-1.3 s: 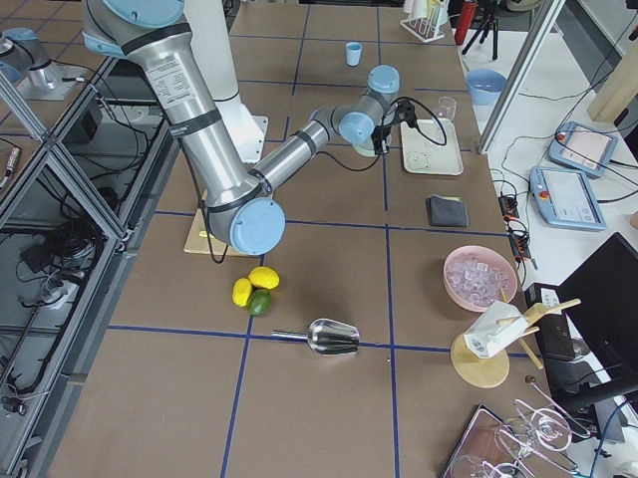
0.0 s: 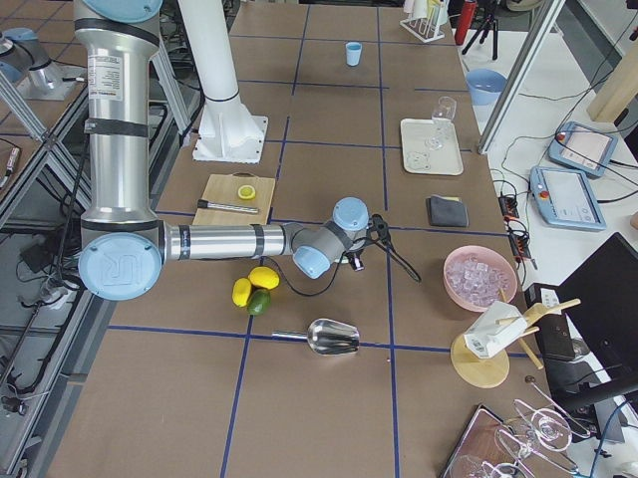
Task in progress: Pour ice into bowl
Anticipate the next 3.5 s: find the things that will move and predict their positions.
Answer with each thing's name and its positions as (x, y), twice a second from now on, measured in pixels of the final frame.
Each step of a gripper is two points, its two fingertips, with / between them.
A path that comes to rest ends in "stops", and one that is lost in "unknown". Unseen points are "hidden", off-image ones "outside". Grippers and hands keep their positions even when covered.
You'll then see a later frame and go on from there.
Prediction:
robot's right gripper: (351, 260)/(352, 261) (358, 259)/(363, 272) (370, 273)/(381, 302) (348, 296)/(354, 330) (330, 309)/(333, 343) stops

